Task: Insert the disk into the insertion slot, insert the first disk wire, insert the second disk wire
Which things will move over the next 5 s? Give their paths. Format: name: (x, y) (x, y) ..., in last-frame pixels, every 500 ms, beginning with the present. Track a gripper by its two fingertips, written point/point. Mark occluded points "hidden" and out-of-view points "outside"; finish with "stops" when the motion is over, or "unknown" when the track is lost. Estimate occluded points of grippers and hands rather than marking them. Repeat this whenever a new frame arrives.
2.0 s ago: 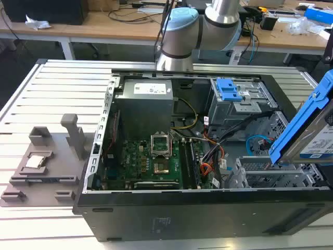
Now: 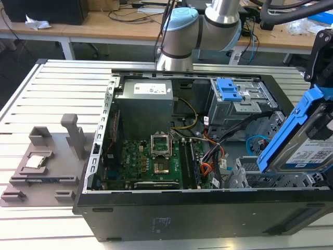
hard disk in blue caddy: (317, 133) (311, 135) (307, 129) (303, 127) (300, 129) (297, 132) (295, 134) (293, 136) (290, 139) (288, 142) (285, 146)
gripper: (304, 119)/(315, 134) (297, 121)/(307, 136) (292, 116)/(301, 130) (287, 113)/(296, 127) (284, 116)/(292, 130) (282, 119)/(289, 132) (278, 120)/(286, 134) (276, 124)/(283, 137) (274, 127)/(281, 140) (272, 129)/(279, 142) (270, 132)/(277, 145)

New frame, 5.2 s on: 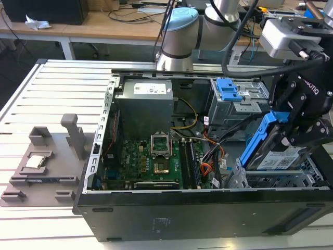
hard disk in blue caddy: (284, 147) (282, 149) (278, 154) (262, 175) stops
gripper: (270, 133)/(276, 146) (268, 136)/(274, 149) (268, 136)/(274, 149) (267, 132)/(276, 152) (267, 134)/(275, 150) (271, 142)/(271, 143) (271, 142)/(271, 143) (273, 141)/(273, 141) (271, 137)/(271, 137) (269, 138)/(269, 138) (269, 144)/(270, 144)

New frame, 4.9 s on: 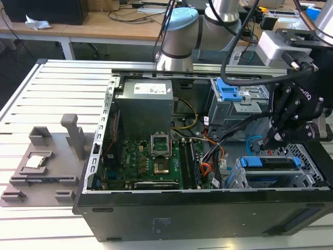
gripper: (269, 143)/(269, 143) (268, 151)/(268, 152) (270, 154)/(270, 155) (270, 154)/(270, 155) (270, 154)/(270, 155) (269, 151)/(272, 158) (269, 147)/(275, 160) (275, 134)/(282, 146) (281, 129)/(287, 140) (280, 132)/(286, 143) (281, 133)/(287, 144)

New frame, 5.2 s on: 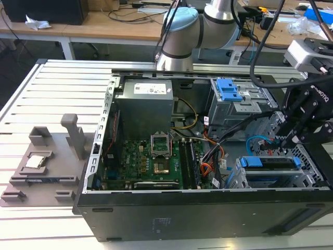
multicoloured power cable with black plug: (268, 146) (269, 146) (269, 145) (269, 146) (270, 147) (272, 149) (274, 151) (276, 153) (277, 154) (277, 154) (274, 153)
blue SATA data cable: (259, 144) (259, 144) (259, 144) (259, 144) (259, 145) (261, 147) (263, 149) (264, 150) (264, 151) (264, 151) (260, 143)
gripper: (281, 134)/(286, 145) (280, 134)/(286, 145) (282, 138)/(284, 141) (282, 138)/(284, 141) (284, 141)/(285, 144) (286, 146)/(288, 149) (288, 149)/(290, 153) (291, 154)/(293, 158) (293, 155)/(295, 159) (292, 156)/(294, 160) (289, 154)/(291, 157)

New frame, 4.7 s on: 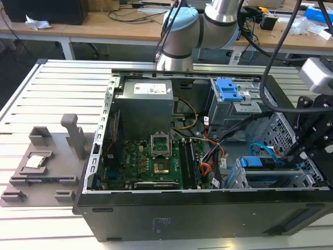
blue SATA data cable: (264, 151) (260, 144) stops
gripper: (291, 155)/(293, 159) (289, 154)/(291, 157) (287, 154)/(289, 158) (285, 151)/(287, 155) (285, 152)/(287, 156) (284, 153)/(286, 157) (285, 155)/(287, 158) (285, 156)/(286, 159) (284, 154)/(287, 161) (290, 146)/(293, 153) (297, 142)/(297, 142)

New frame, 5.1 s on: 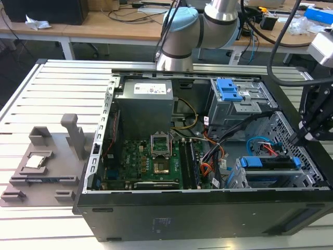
gripper: (297, 142)/(297, 142) (297, 142)/(297, 142) (297, 141)/(298, 142) (297, 141)/(298, 142) (296, 138)/(299, 145) (292, 137)/(295, 144) (287, 138)/(290, 144) (283, 139)/(287, 146) (275, 140)/(279, 146) (273, 143)/(277, 149) (272, 144)/(276, 150)

